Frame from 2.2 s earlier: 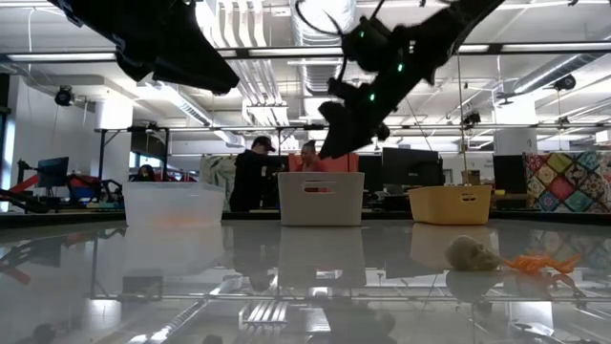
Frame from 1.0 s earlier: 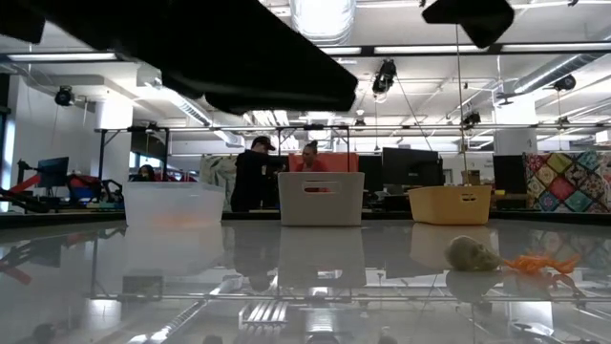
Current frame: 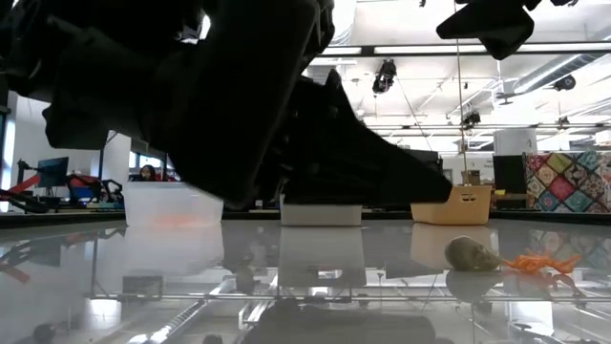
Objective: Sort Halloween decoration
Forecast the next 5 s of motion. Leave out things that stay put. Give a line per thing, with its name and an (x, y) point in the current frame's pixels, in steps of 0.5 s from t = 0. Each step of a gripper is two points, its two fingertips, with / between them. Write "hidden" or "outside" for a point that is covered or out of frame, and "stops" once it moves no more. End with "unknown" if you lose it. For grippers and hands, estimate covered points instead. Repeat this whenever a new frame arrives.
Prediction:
robot's left gripper: (421, 182)/(439, 181) (423, 197)/(440, 198) (426, 197)/(444, 197) (457, 227)/(483, 233) (462, 237)/(468, 239) (440, 213)/(440, 213) (343, 85)/(343, 85) (284, 7)/(284, 7) (291, 37)/(291, 37) (291, 45)/(291, 45) (295, 41)/(295, 41)
robot's right gripper: (456, 3)/(441, 32) (456, 3)/(441, 33) (456, 3)/(441, 33) (456, 3)/(441, 33) (456, 3)/(441, 33) (455, 2)/(441, 32) (437, 16)/(425, 43) outside/(374, 21) outside/(361, 12) (418, 61)/(405, 89) (484, 106)/(444, 131)

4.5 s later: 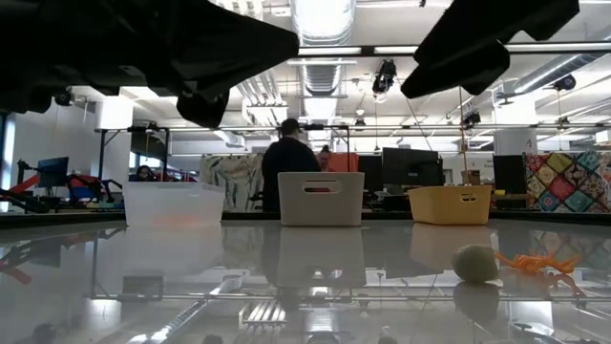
small grey toy skull: (475, 263) (475, 263) (475, 263) (468, 262) (428, 236) (365, 121) hidden hidden hidden hidden hidden
robot's left gripper: (291, 45)/(291, 45) (295, 41)/(295, 41) (289, 33)/(289, 33) (290, 30)/(290, 30) (289, 10)/(289, 10) outside outside outside outside outside outside
robot's right gripper: (418, 61)/(405, 89) (484, 106)/(444, 131) (548, 166)/(485, 176) (507, 286)/(463, 265) (444, 254)/(443, 253) (352, 99)/(352, 99) (430, 151)/(430, 151) (438, 185)/(441, 185) (420, 145)/(428, 148) (464, 55)/(457, 70) (583, 72)/(555, 91)

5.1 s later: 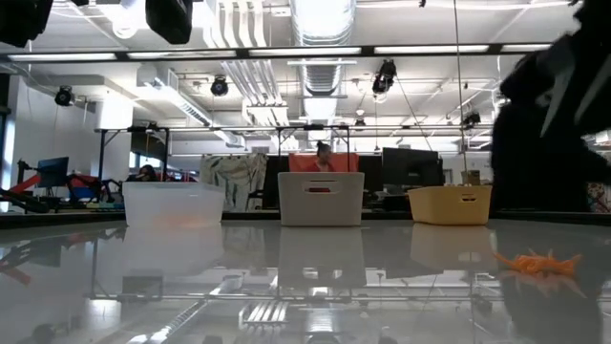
orange toy spider: (539, 263) (539, 263) (537, 263) (528, 257) (514, 247) (422, 184) (298, 98) hidden hidden hidden hidden
robot's right gripper: (583, 118)/(556, 130) (572, 200)/(524, 204) (559, 280)/(502, 261) (556, 291)/(518, 276) (533, 278)/(520, 273) (472, 224)/(472, 224) (255, 81)/(255, 81) (207, 112)/(207, 112) (187, 147)/(193, 150) (192, 126)/(198, 130) (257, 62)/(258, 67)

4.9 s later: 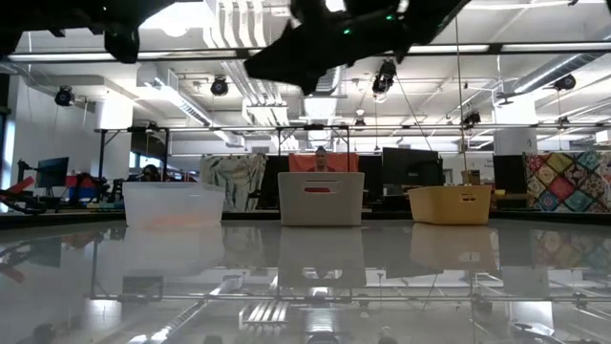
robot's left gripper: outside (152, 18)/(152, 18) (134, 32)/(134, 32) (150, 64)/(150, 64) (152, 72)/(152, 72) (155, 82)/(155, 82) (157, 94)/(157, 94) (157, 102)/(157, 102) (158, 107)/(158, 107) (158, 113)/(158, 113) (159, 116)/(159, 116)
robot's right gripper: (243, 69)/(245, 74) (297, 51)/(297, 56) (339, 64)/(337, 68) (402, 57)/(399, 59) (415, 74)/(412, 75) (433, 120)/(434, 124) (462, 119)/(461, 122) (480, 96)/(476, 98) (502, 87)/(494, 89) stops

